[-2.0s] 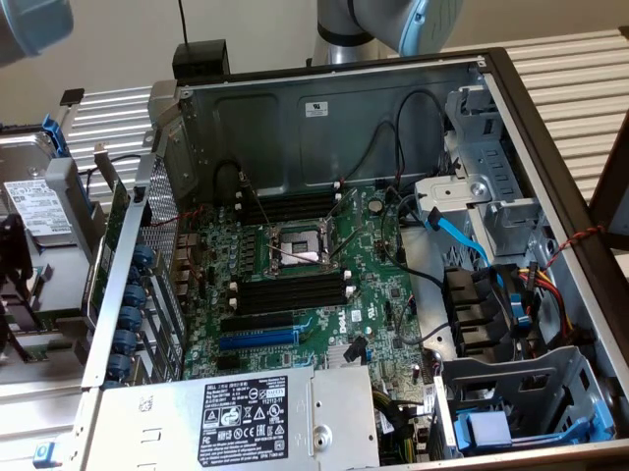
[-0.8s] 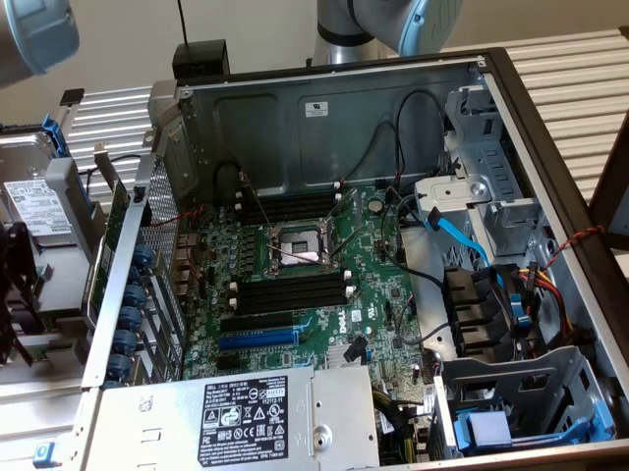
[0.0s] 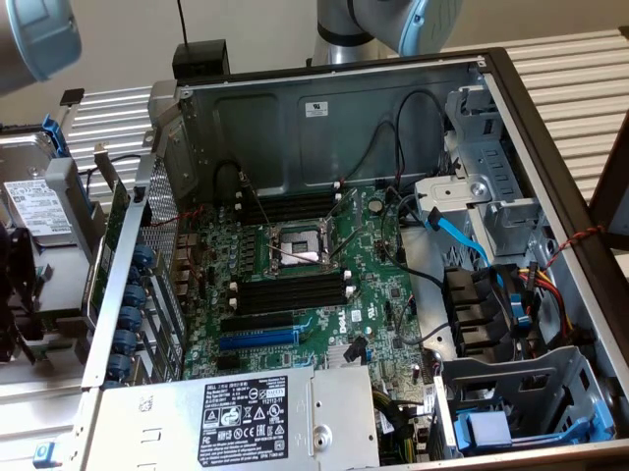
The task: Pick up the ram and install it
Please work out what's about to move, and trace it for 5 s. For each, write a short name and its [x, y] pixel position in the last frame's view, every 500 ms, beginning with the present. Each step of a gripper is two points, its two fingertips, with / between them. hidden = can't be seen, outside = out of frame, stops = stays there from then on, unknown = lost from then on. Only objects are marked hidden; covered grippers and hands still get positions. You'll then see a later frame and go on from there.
green RAM stick: [14, 352] [14, 352] [12, 349] [8, 340] [3, 328] [0, 313] [0, 297] [0, 278] [0, 256] [0, 233] [0, 208]
black two-finger gripper: [7, 368]/[42, 339] [21, 359]/[37, 343] [28, 350]/[33, 343] [25, 342]/[28, 336] [16, 329]/[20, 322] [11, 321]/[15, 314] outside outside outside outside outside

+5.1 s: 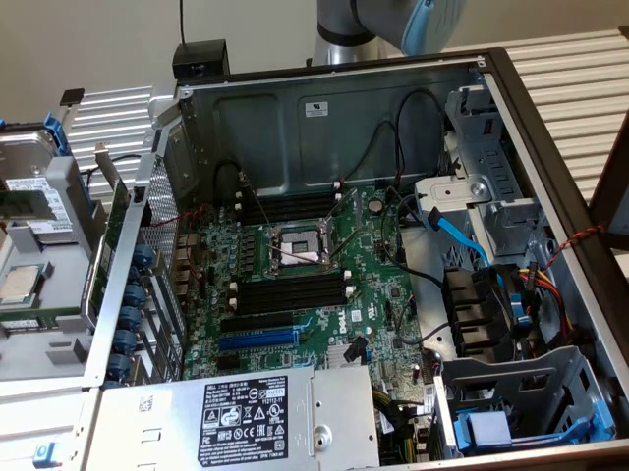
green RAM stick: [0, 203] [1, 177] [5, 159] [13, 153] [24, 147] [44, 144] [66, 141] [89, 138] [113, 136] [137, 134] [161, 132]
black two-finger gripper: outside outside [10, 165]/[14, 159] [20, 158]/[24, 152] [32, 151]/[36, 145] [54, 149]/[58, 143] [78, 145]/[82, 139] [102, 142]/[106, 136] [126, 139]/[129, 133] [150, 136]/[153, 130] [174, 135]/[177, 129]

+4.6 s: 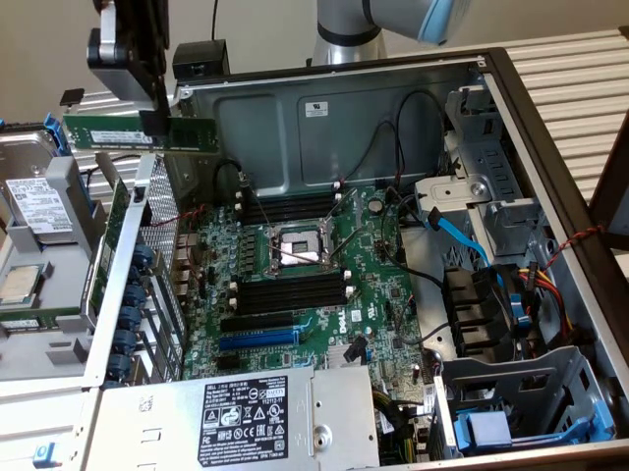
green RAM stick: [142, 133] [166, 132] [190, 131] [214, 130] [232, 128] [251, 127] [255, 125] stops
black two-finger gripper: [154, 135]/[157, 130] [179, 135]/[181, 129] [204, 134]/[206, 128] [229, 133]/[230, 128] [247, 131]/[248, 125] [265, 129]/[266, 123] [269, 126]/[270, 120] stops

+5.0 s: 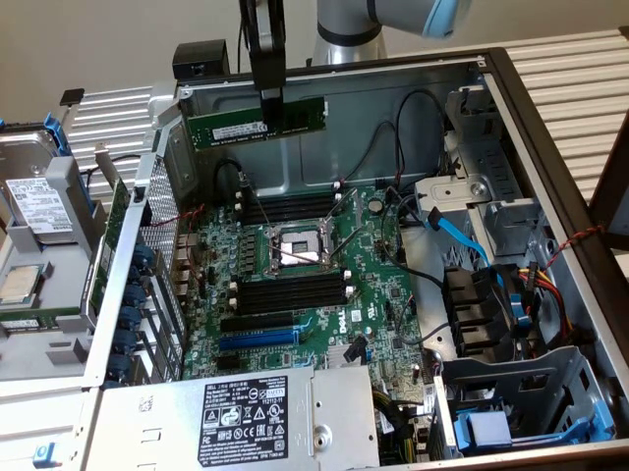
green RAM stick: [258, 124] [260, 128] [262, 135] [263, 138] [264, 139] [264, 137] [266, 141] [267, 145] [268, 149] [269, 152] [269, 156]
black two-finger gripper: [272, 124]/[273, 118] [276, 129]/[276, 123] [278, 136]/[278, 131] [279, 139]/[279, 133] [279, 140]/[279, 134] [279, 138]/[279, 132] [281, 142]/[281, 136] [282, 145]/[282, 139] [283, 149]/[283, 143] [284, 152]/[284, 147] [284, 156]/[284, 150]

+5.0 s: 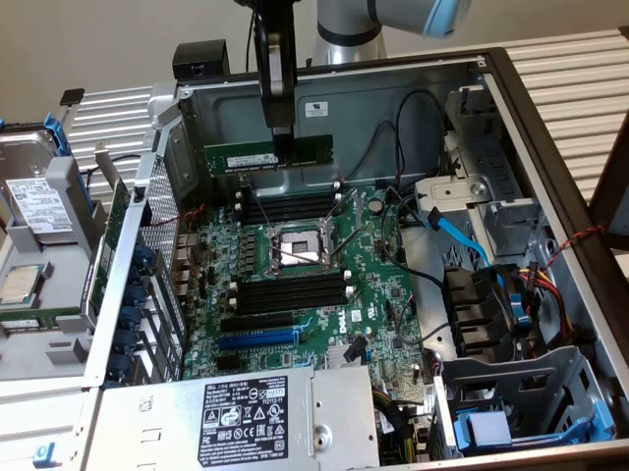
green RAM stick: [269, 156] [271, 166] [273, 175] [274, 185] [276, 194] [277, 204] [279, 210] [280, 217] [281, 224] [282, 231] [282, 238]
black two-finger gripper: [284, 156]/[284, 150] [285, 166]/[285, 160] [287, 176]/[287, 170] [288, 185]/[288, 180] [290, 195]/[290, 189] [291, 205]/[291, 199] [292, 212]/[292, 206] [292, 219]/[292, 213] [293, 226]/[293, 220] [294, 233]/[294, 227] [295, 241]/[295, 235]

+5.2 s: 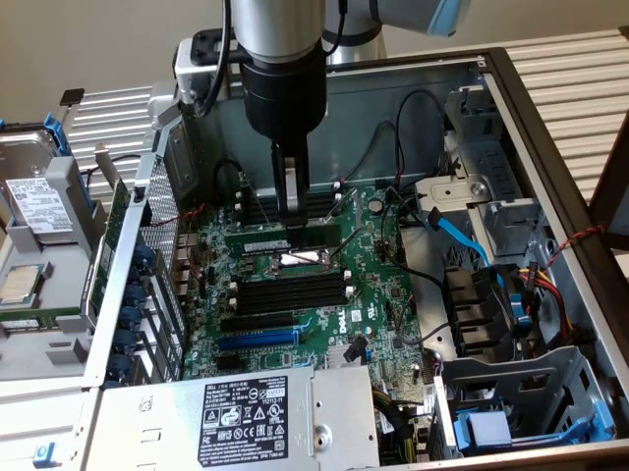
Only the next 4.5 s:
green RAM stick: [283, 240] [284, 248] [286, 255] [288, 261] [289, 266] [290, 270] [291, 272] stops
black two-finger gripper: [296, 243]/[296, 237] [297, 251]/[297, 245] [298, 258]/[298, 252] [300, 264]/[300, 258] [302, 269]/[302, 263] [304, 273]/[304, 267] [305, 275]/[305, 269] stops

